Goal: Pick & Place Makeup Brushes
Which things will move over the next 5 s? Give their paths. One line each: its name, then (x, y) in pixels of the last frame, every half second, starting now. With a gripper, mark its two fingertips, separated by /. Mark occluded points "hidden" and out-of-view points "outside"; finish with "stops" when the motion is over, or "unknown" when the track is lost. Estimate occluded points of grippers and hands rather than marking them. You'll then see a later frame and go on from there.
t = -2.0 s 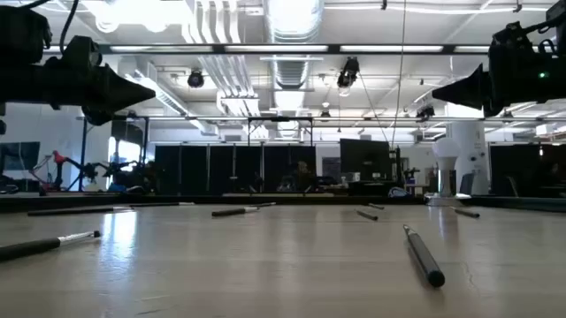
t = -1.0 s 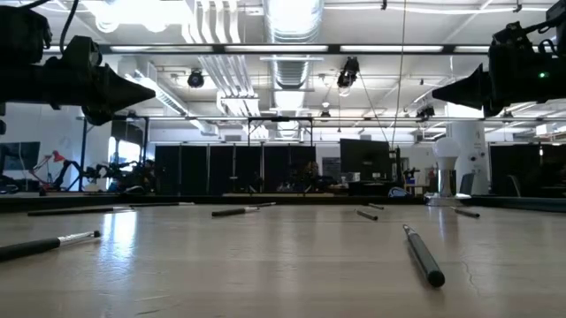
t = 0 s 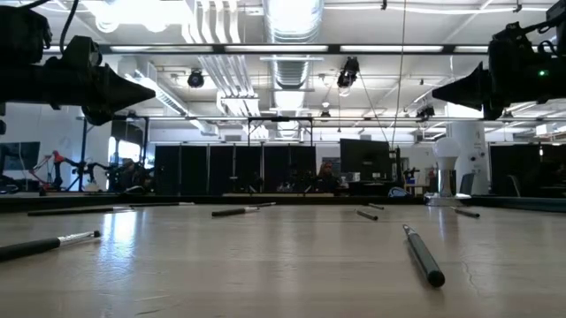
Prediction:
slim black makeup brush: (465, 212) (465, 212) (465, 212) (465, 212) (465, 212) (465, 212) (465, 212) hidden hidden (536, 204) (445, 225)
robot's right gripper: (431, 93)/(431, 93) (435, 53)/(435, 53) (429, 127)/(429, 127) (465, 182)/(471, 183) (446, 202)/(462, 203) (446, 212)/(455, 212) (452, 209)/(452, 209) (453, 159)/(453, 159) (480, 75)/(480, 75) outside (561, 57)/(561, 57)

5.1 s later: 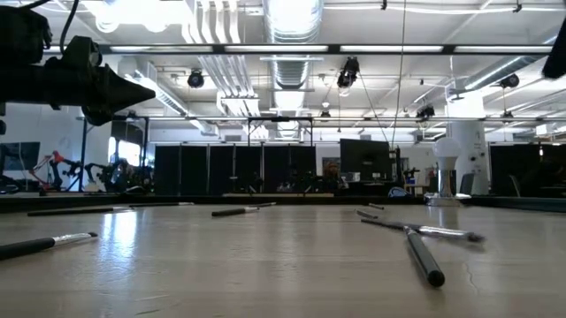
slim black makeup brush: (423, 230) (386, 230) (372, 230) (387, 230) (413, 228) (404, 223) (333, 174) (257, 106) (226, 48) (215, 24) (215, 23)
thick black makeup brush: (424, 255) (450, 255) (461, 254) stops
robot's left gripper: (153, 103)/(153, 103) (153, 103)/(153, 103) (154, 100)/(154, 100) (154, 107)/(154, 107) (151, 98)/(151, 98) (150, 119)/(149, 116) (156, 115)/(153, 102) (158, 102)/(154, 87) (168, 72)/(162, 57) (197, 64)/(192, 50) (211, 56)/(207, 41)
robot's right gripper: (552, 80)/(552, 81) (452, 156)/(461, 165) (346, 197)/(359, 203) (332, 230)/(341, 231) (336, 233)/(340, 233) (333, 230)/(333, 230) (279, 136)/(279, 136) (225, 58)/(225, 58) (227, 4)/(227, 4) outside outside

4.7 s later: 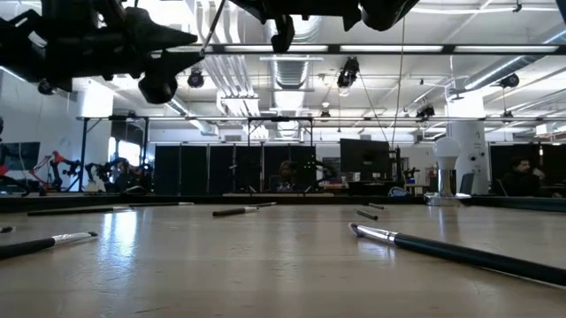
slim black makeup brush: (215, 24) (215, 23) (213, 51) (216, 79) (233, 107) (245, 121) (250, 122) (256, 123) (302, 110) hidden hidden
black and silver makeup brush: (5, 230) (14, 232) (23, 235) (30, 237) (35, 238) stops
robot's left gripper: (203, 55)/(198, 41) (215, 55)/(212, 45) (202, 52)/(202, 51) (186, 88)/(186, 88) (189, 106)/(189, 106) (209, 117)/(209, 117) (209, 116)/(209, 116) (211, 112)/(211, 112) (214, 105)/(217, 93) (241, 98)/(241, 91) (248, 109)/(248, 104)
robot's right gripper: outside outside (230, 1)/(231, 3) (273, 59)/(281, 63) (273, 81)/(274, 81) (255, 115)/(253, 112) (247, 122)/(245, 118) (246, 122)/(245, 121) (272, 110)/(272, 110) (387, 56)/(387, 56) outside

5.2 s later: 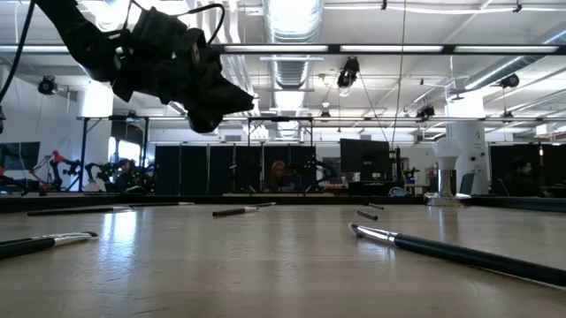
slim black makeup brush: hidden hidden hidden hidden hidden (538, 233) (521, 234) (534, 233) stops
black makeup brush with lettering: hidden hidden hidden hidden hidden hidden (512, 244) (491, 249) (480, 250) (486, 249) (491, 248)
robot's left gripper: (250, 105)/(250, 100) (251, 106)/(251, 101) (250, 108)/(250, 104) (249, 109)/(249, 104) (249, 109)/(249, 104) (249, 110)/(249, 105) (239, 93)/(239, 93) (241, 107)/(241, 107) (241, 113)/(241, 113) stops
robot's right gripper: outside outside outside outside outside outside (465, 143)/(491, 149) (483, 203)/(508, 207) (475, 217)/(494, 219) (478, 236)/(495, 237) (478, 230)/(479, 230)

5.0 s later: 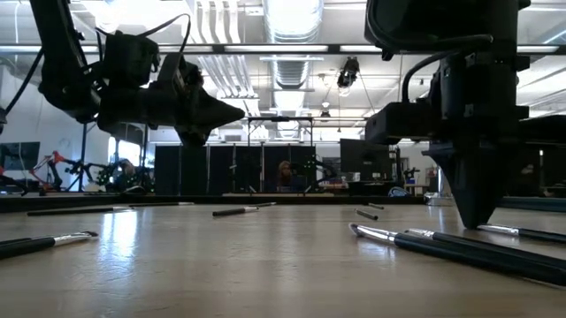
slim black makeup brush: (532, 234) (528, 185) hidden hidden hidden hidden hidden hidden hidden hidden hidden
robot's left gripper: (241, 114)/(241, 114) (240, 116)/(240, 116) (240, 116)/(240, 116) (240, 116)/(240, 116) (240, 116)/(240, 116) (240, 115)/(240, 115) (239, 118)/(239, 118) (239, 120)/(239, 120) (239, 121)/(239, 121) (239, 122)/(239, 122) (236, 128)/(236, 128)
robot's right gripper: (478, 230)/(479, 230) (468, 150)/(468, 150) (560, 21)/(560, 21) outside outside outside outside outside outside outside outside

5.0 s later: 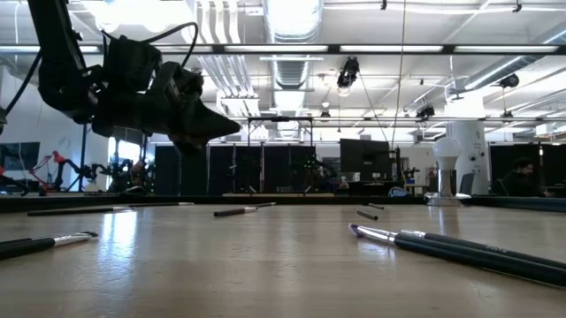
robot's left gripper: (236, 128)/(236, 128) (236, 128)/(236, 128) (236, 129)/(236, 129) (236, 129)/(236, 129) (235, 131)/(235, 131) (235, 132)/(235, 132) (233, 140)/(233, 140) (234, 159)/(234, 159) (242, 177)/(250, 171) (243, 206)/(255, 204) (240, 213)/(246, 212)
robot's right gripper: outside outside outside outside outside outside (556, 29)/(554, 30) (348, 108)/(348, 108) (343, 121)/(343, 121) (345, 126)/(345, 126) (346, 125)/(346, 125)

